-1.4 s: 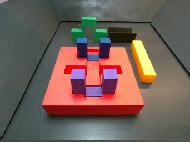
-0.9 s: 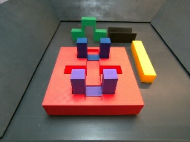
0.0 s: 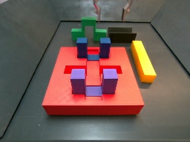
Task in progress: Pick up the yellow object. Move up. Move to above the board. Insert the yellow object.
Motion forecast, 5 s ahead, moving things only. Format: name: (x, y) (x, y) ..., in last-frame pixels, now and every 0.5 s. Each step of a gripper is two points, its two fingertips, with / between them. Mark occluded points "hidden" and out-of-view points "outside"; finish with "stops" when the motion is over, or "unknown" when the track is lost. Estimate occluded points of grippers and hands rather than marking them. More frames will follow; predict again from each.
gripper: (122, 20)/(100, 20) (130, 36)/(108, 36) (136, 41)/(114, 41) (141, 50)/(119, 49) (145, 49)/(123, 49) (146, 51)/(123, 50) (146, 52)/(124, 50) (146, 51)/(124, 50) (155, 48)/(131, 48) (163, 51)/(138, 51) (151, 59)/(129, 59)

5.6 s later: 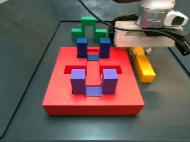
yellow rectangular bar: (141, 60) (141, 58) (143, 58) (146, 53) (150, 46) (169, 5) hidden hidden hidden (106, 18) (99, 41)
gripper: (144, 61)/(134, 61) (144, 59)/(134, 59) (146, 58)/(136, 58) (147, 57)/(137, 58) (152, 46)/(141, 47) (169, 3)/(154, 4) outside outside outside (110, 15)/(93, 14) (103, 37)/(88, 36)

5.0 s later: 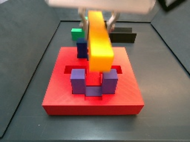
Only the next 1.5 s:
yellow rectangular bar: (99, 41) (96, 60) (95, 59) (93, 71)
gripper: (103, 37)/(88, 36) (100, 56)/(86, 55) (100, 55)/(86, 54) (98, 67)/(85, 66)

